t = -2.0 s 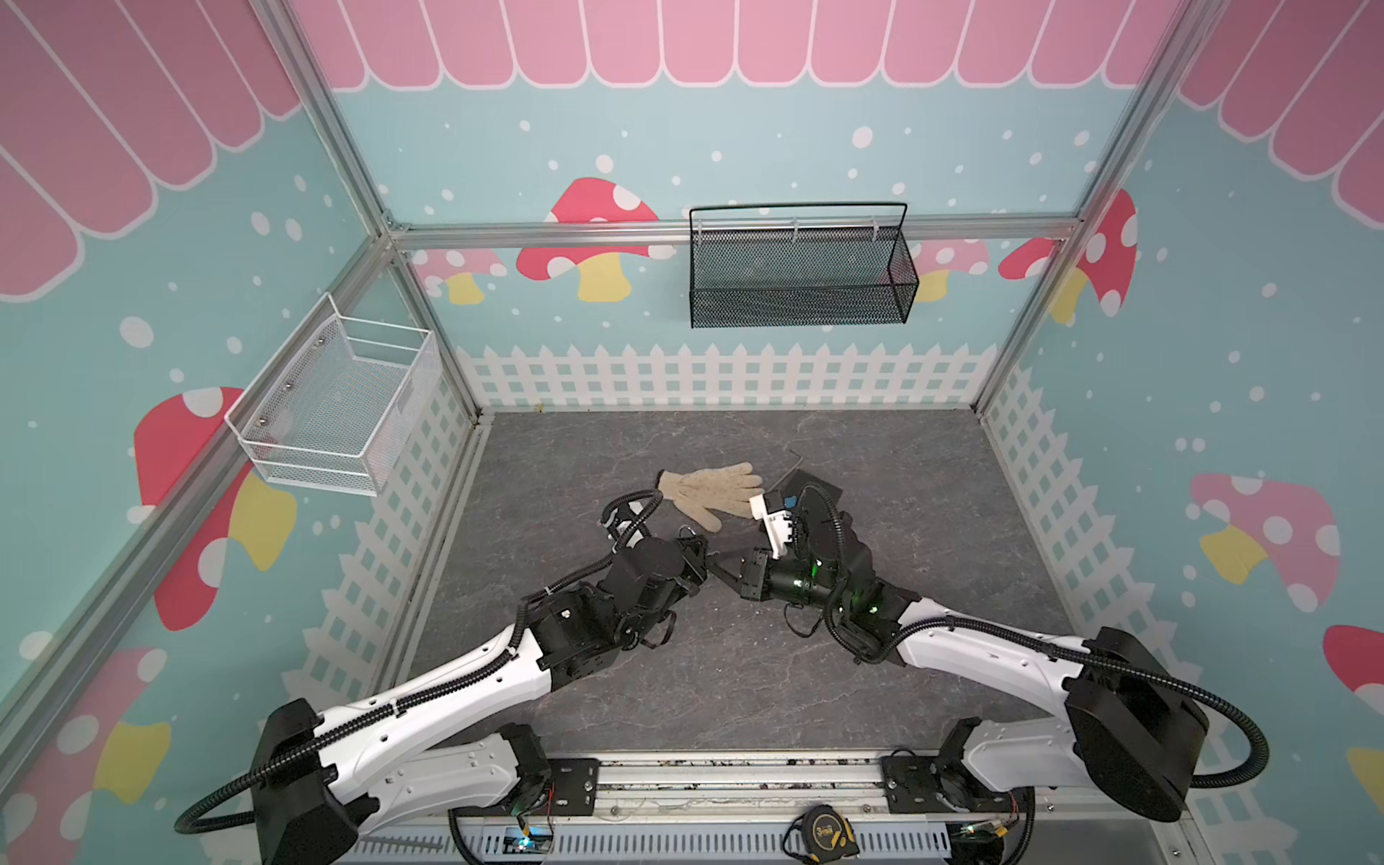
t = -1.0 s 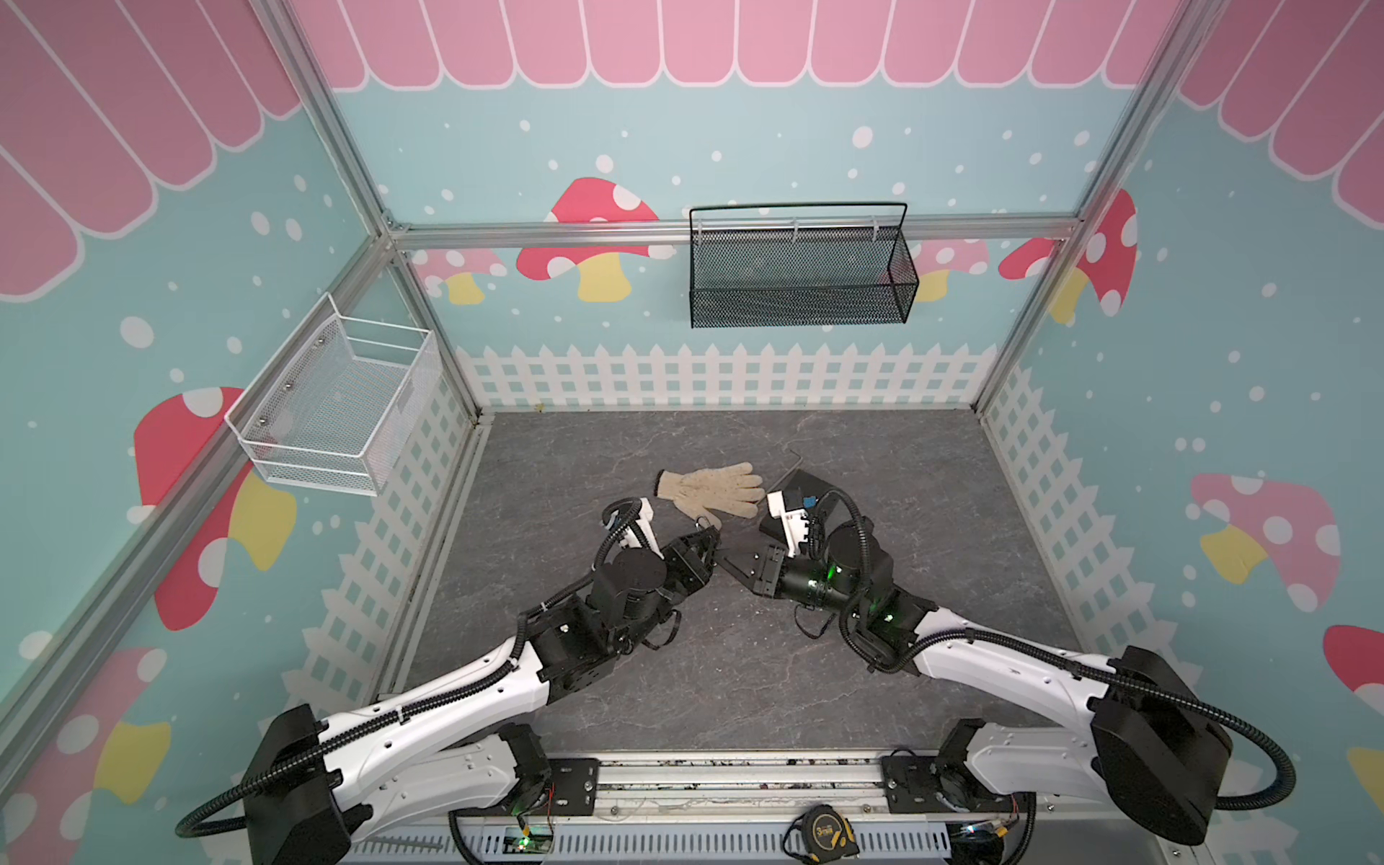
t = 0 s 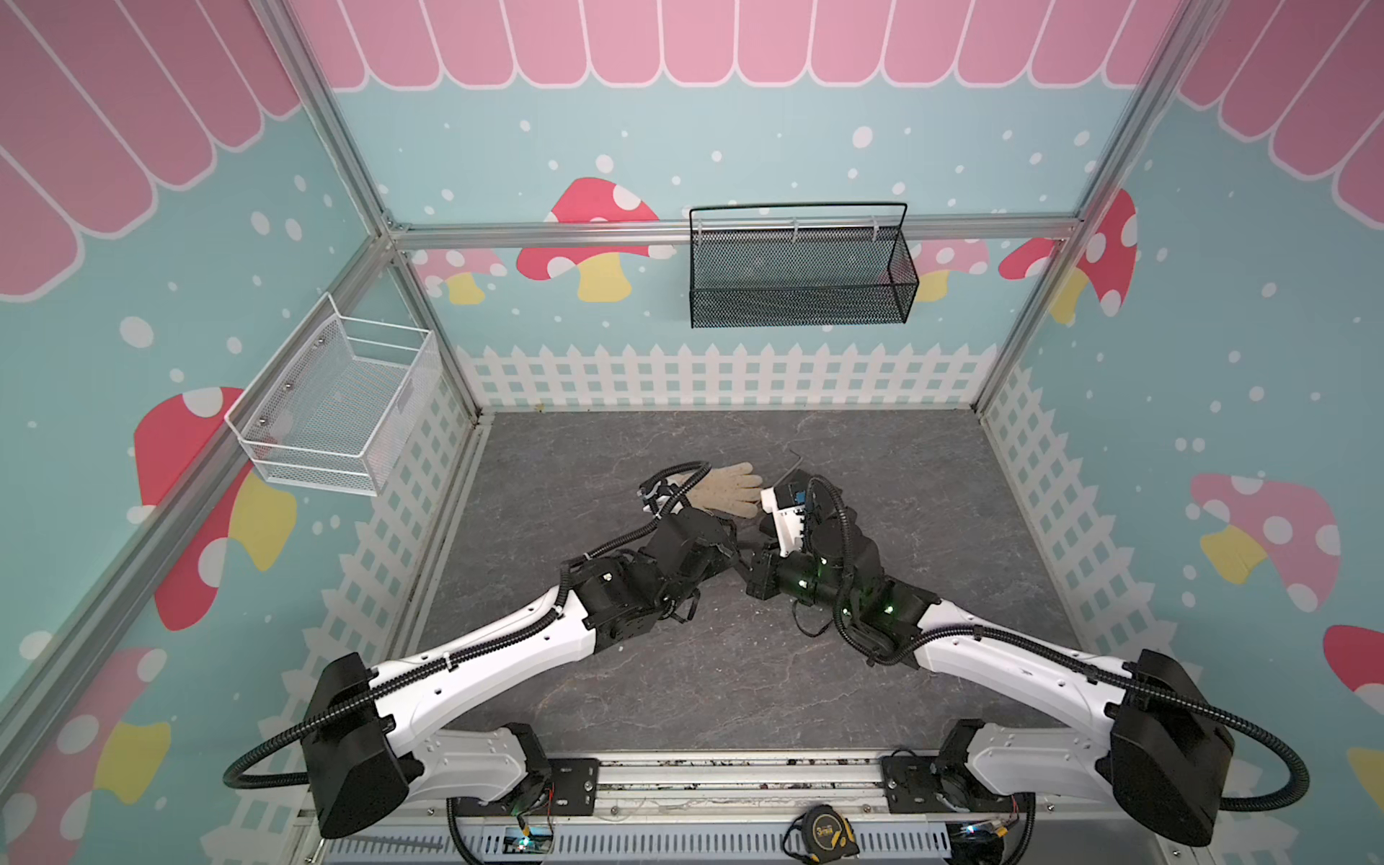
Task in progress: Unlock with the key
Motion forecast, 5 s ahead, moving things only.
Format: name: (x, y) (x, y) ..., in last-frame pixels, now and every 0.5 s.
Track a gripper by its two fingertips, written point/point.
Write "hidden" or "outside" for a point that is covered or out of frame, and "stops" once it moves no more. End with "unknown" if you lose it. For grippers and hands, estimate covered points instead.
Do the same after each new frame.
black padlock with keys: (735, 538) (733, 538) (729, 534) (730, 529) (730, 525) (728, 521) (719, 521) (701, 523) hidden hidden hidden
robot's left gripper: (707, 537)/(732, 525) (711, 532)/(725, 525) (713, 533)/(725, 526) (727, 533)/(737, 527) (730, 531)/(740, 525) (734, 528)/(743, 521) (726, 531)/(736, 525) (690, 527)/(703, 525) (684, 556)/(697, 563) stops
robot's right gripper: (722, 550)/(722, 550) (721, 548)/(721, 548) (720, 547)/(720, 547) (730, 548)/(730, 548) (732, 547)/(732, 547) (735, 543)/(735, 543) (731, 548)/(731, 548) (736, 558)/(752, 551) (725, 535)/(753, 518) (693, 534)/(725, 515) (688, 529)/(724, 508)

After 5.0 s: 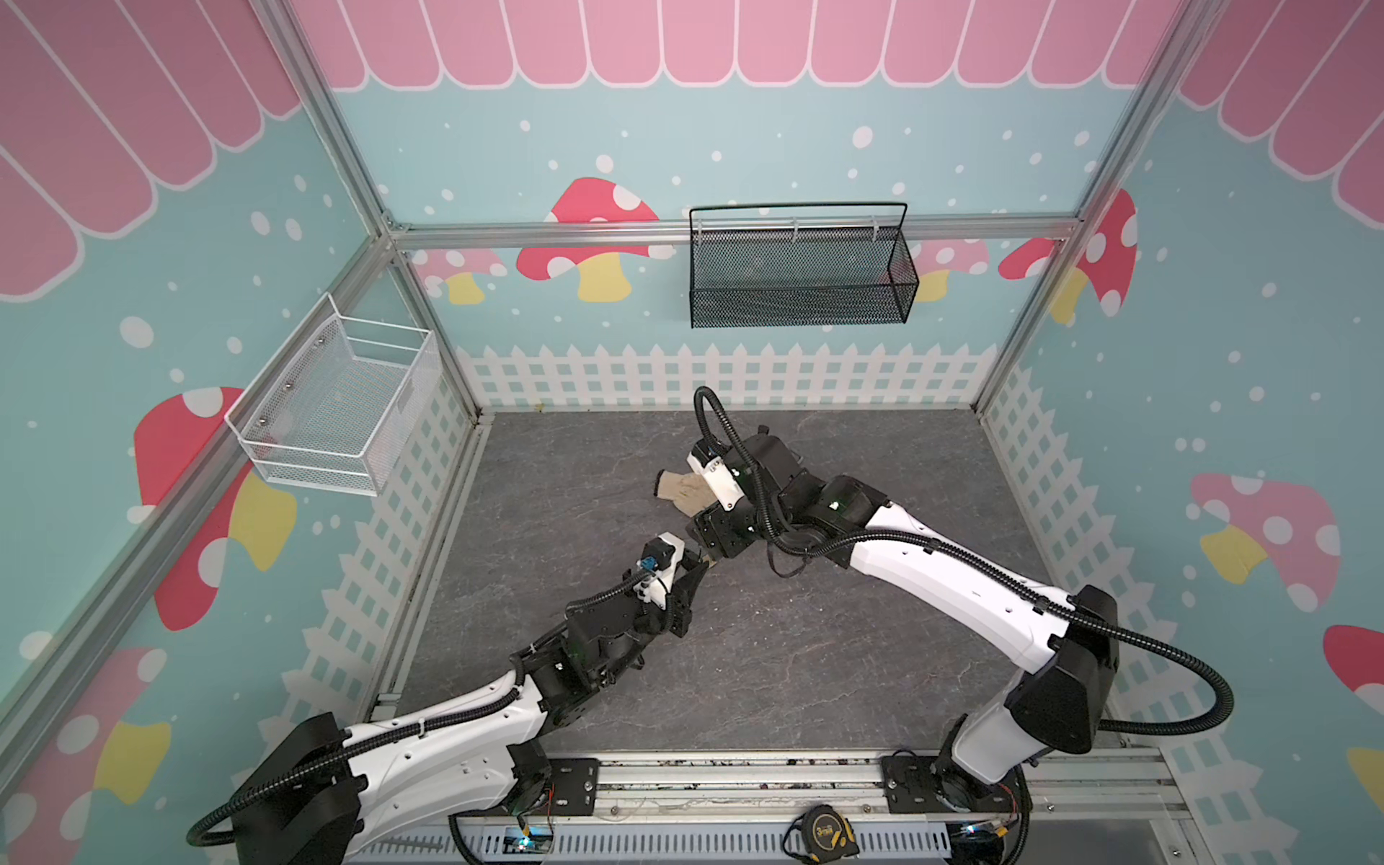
black padlock with keys: hidden hidden hidden (740, 586) hidden hidden hidden hidden (781, 636) (781, 636) hidden
robot's left gripper: (691, 554)/(704, 562) (690, 555)/(703, 563) (693, 555)/(705, 563) (715, 567)/(728, 571) (742, 621)/(757, 621) (764, 633)/(778, 633) (770, 642)/(784, 641) (772, 639)/(787, 638) (767, 639)/(792, 637) (695, 595)/(722, 589) (609, 593)/(636, 584)
robot's right gripper: (689, 528)/(725, 508) (701, 533)/(736, 509) (726, 541)/(763, 517) (800, 532)/(841, 525) (814, 556)/(851, 557) (829, 548)/(863, 554) (831, 548)/(864, 556) (829, 550)/(862, 558) (830, 553)/(864, 560) (771, 579)/(805, 577) (694, 622)/(730, 614)

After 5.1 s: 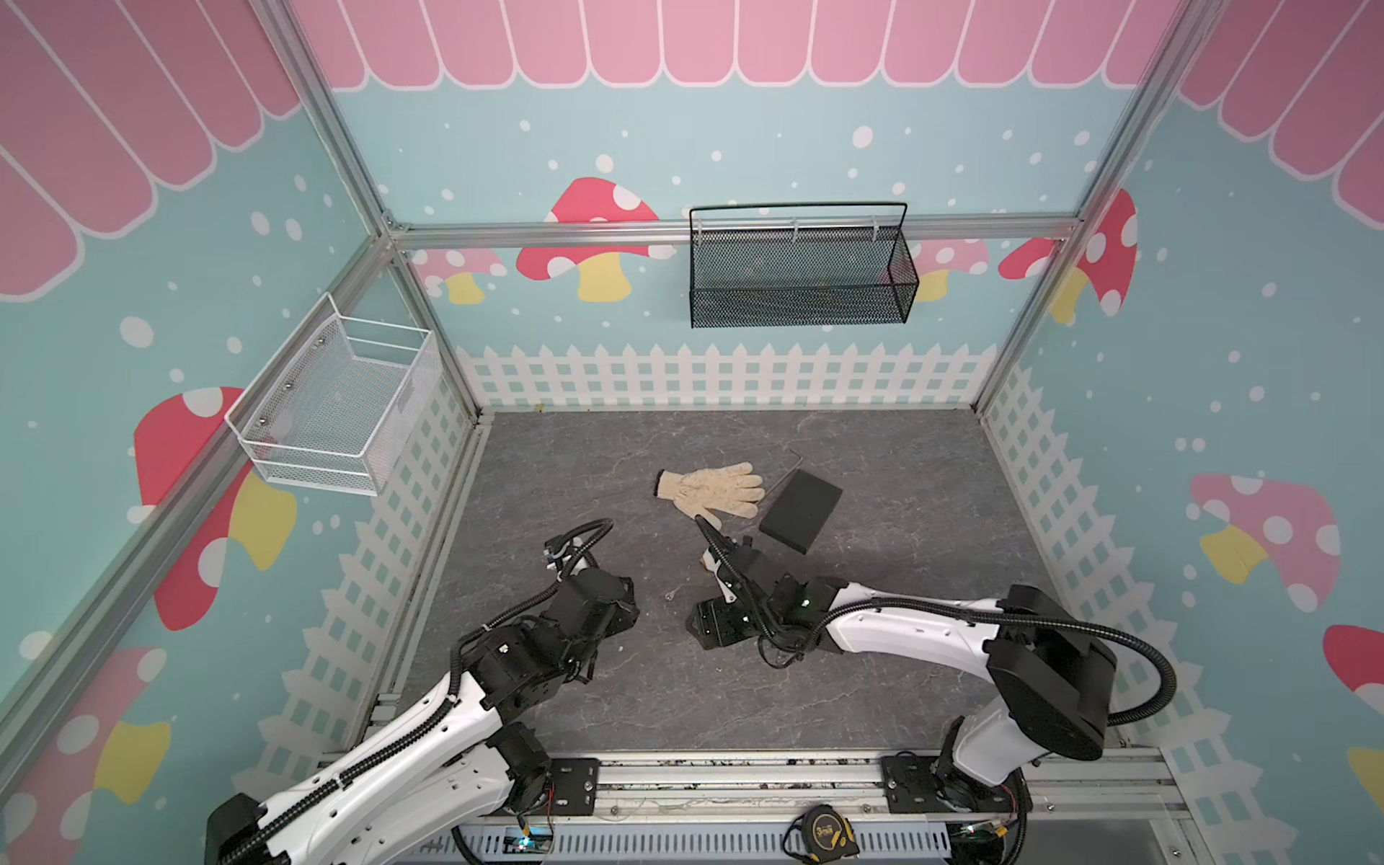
small silver key: (670, 593) hidden hidden hidden hidden hidden hidden hidden hidden hidden (681, 514)
robot's left gripper: (602, 593)/(628, 583) (584, 597)/(610, 585) (575, 603)/(601, 590) (571, 606)/(597, 592) (571, 610)/(596, 595) (573, 612)/(598, 598) (573, 611)/(597, 597) (578, 575)/(603, 567) (632, 546)/(652, 552) (660, 541)/(672, 529) (667, 535)/(666, 515)
robot's right gripper: (689, 623)/(725, 617) (663, 610)/(697, 604) (658, 599)/(682, 594) (659, 594)/(673, 589) (659, 596)/(668, 593) (663, 599)/(667, 597) (673, 594)/(673, 594) (688, 536)/(688, 536) (712, 528)/(712, 528) (700, 515)/(700, 515) (684, 515)/(684, 515)

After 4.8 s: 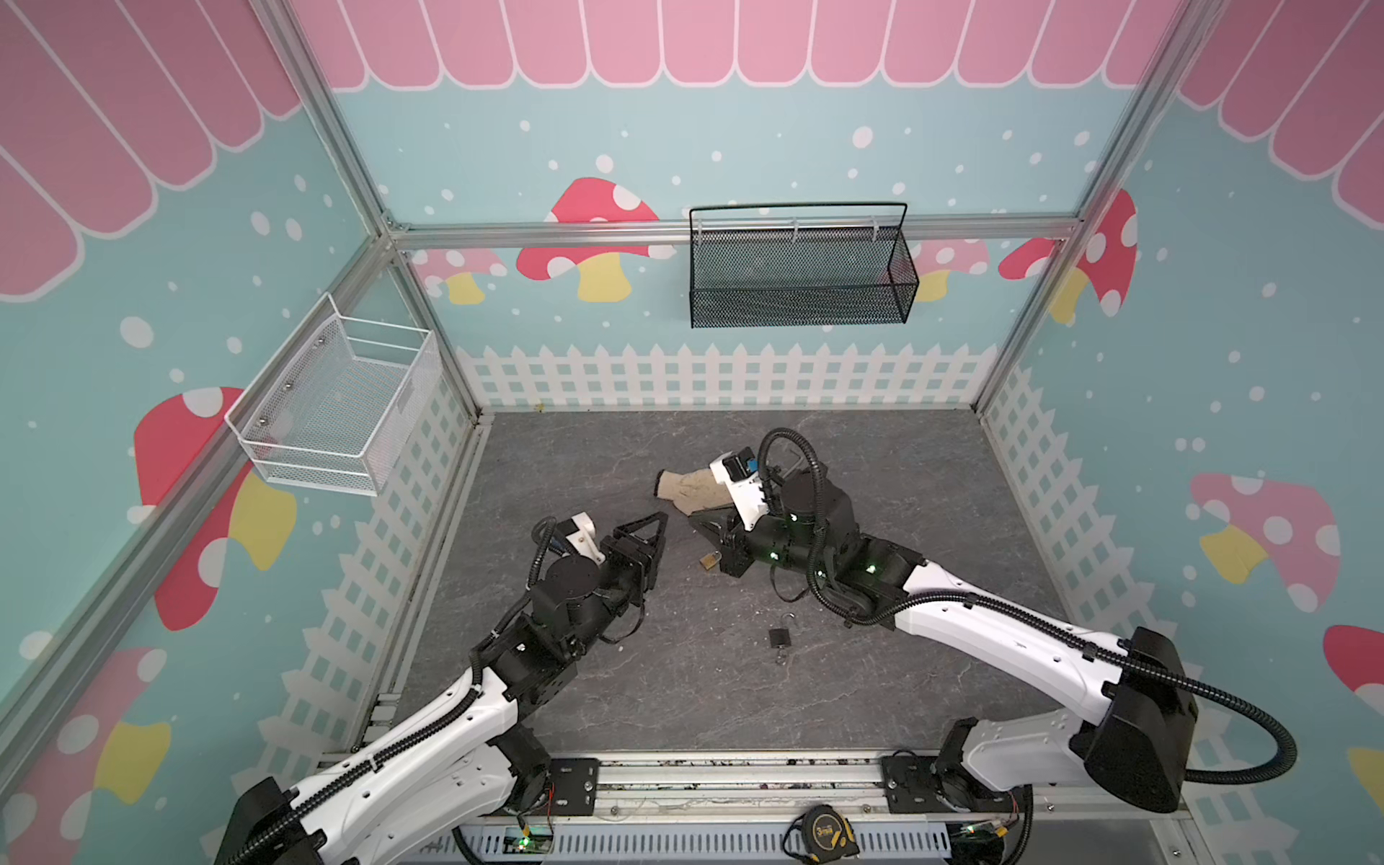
small silver key: (685, 513) (673, 516) (667, 520) (665, 521) (660, 523) (657, 525) (659, 525) (659, 525) (658, 523) (668, 521) (698, 520)
robot's left gripper: (663, 535)/(665, 516) (674, 533)/(670, 512) (678, 527)/(670, 507) (678, 529)/(667, 506) (673, 533)/(660, 507) (670, 535)/(658, 513) (663, 529)/(657, 518) (661, 525)/(661, 525) (662, 527)/(662, 527) (664, 519)/(664, 519) (698, 518)/(698, 518)
robot's right gripper: (691, 520)/(691, 520) (667, 521)/(667, 521) (670, 532)/(670, 532) (667, 526)/(667, 526) (659, 526)/(659, 526) (661, 534)/(661, 534) (668, 533)/(668, 533) (670, 532)/(670, 532) (669, 538)/(676, 532) (707, 537)/(720, 530) (697, 549)/(706, 549)

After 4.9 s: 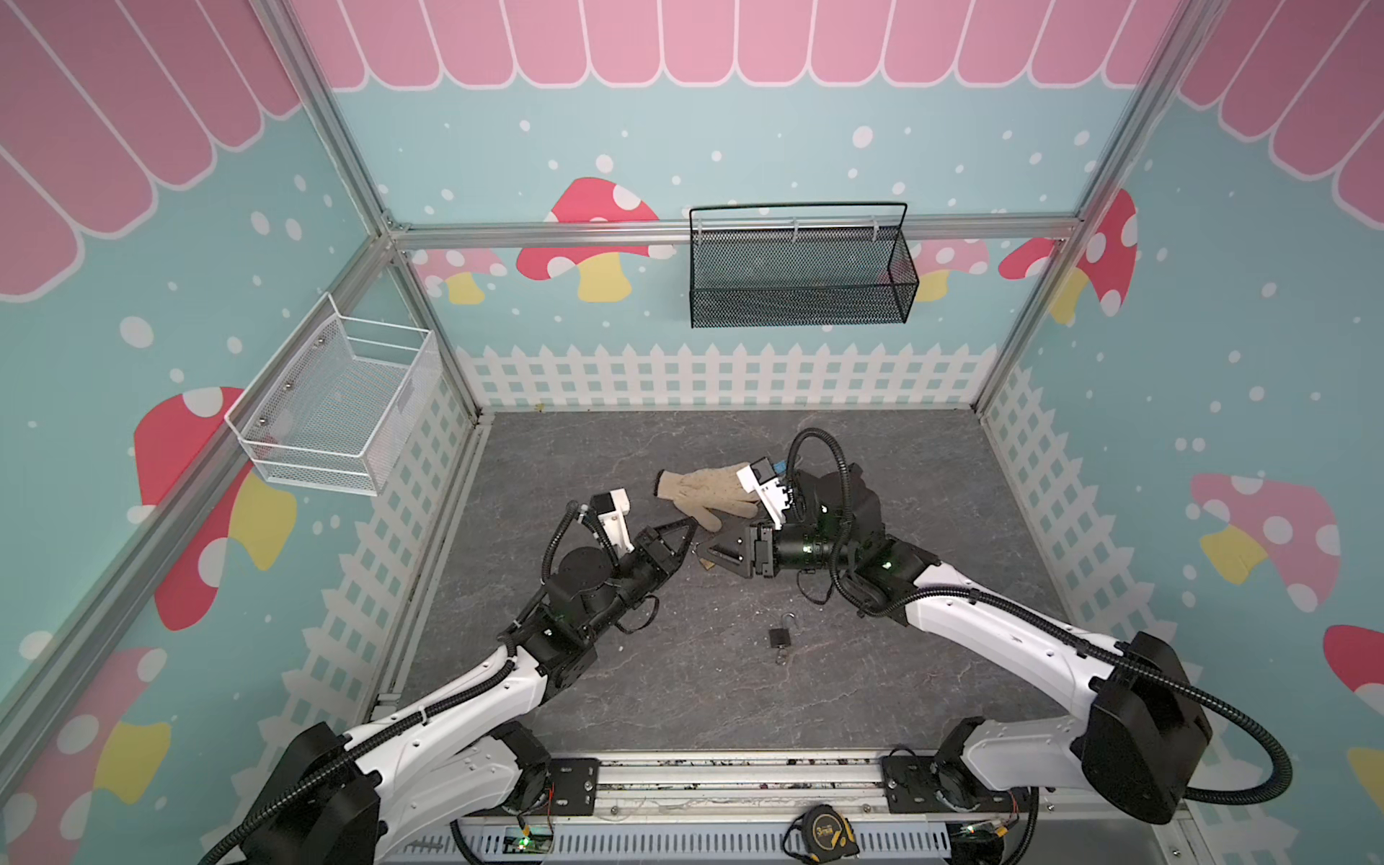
small silver key: (696, 521) (703, 517) (705, 520) (705, 524) (712, 530) (750, 544) (783, 561) stops
robot's left gripper: (695, 521)/(695, 521) (699, 515)/(699, 515) (701, 514)/(701, 514) (702, 513)/(702, 513) (694, 514)/(704, 510) (662, 522)/(696, 517) (682, 551)/(718, 556) (707, 550)/(739, 557) (710, 552)/(740, 559) (710, 563)/(741, 569) (703, 570)/(732, 572)
robot's right gripper: (698, 549)/(709, 548) (697, 546)/(701, 546) (699, 547)/(701, 547) (700, 546)/(700, 547) (709, 544)/(709, 544) (759, 559)/(759, 559) (789, 572)/(789, 572) (800, 573)/(800, 573) stops

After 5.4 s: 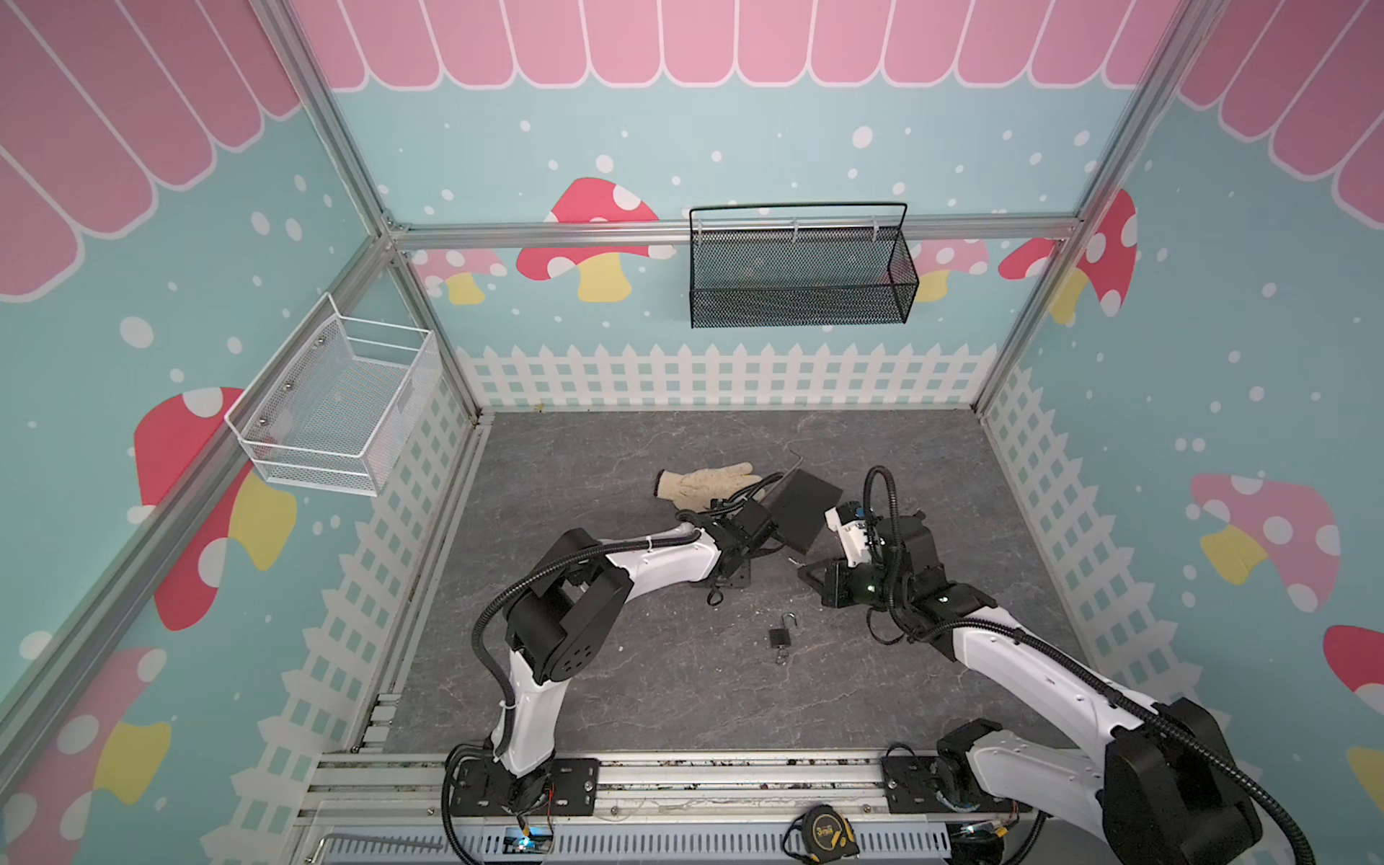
small silver key: (794, 562) (791, 562) (789, 563) (785, 565) (773, 568) (719, 581) (698, 584) (686, 578) stops
robot's left gripper: (706, 570)/(730, 571) (709, 568)/(726, 568) (709, 568)/(724, 567) (711, 568)/(721, 568) (700, 577)/(709, 576) (673, 573)/(680, 568) (670, 568)/(676, 562) stops
robot's right gripper: (800, 573)/(800, 573) (799, 573)/(799, 573) (797, 574)/(797, 574) (795, 577)/(795, 577) (789, 569)/(789, 569) (723, 599)/(723, 599) (700, 597)/(700, 597) (684, 589)/(684, 589) stops

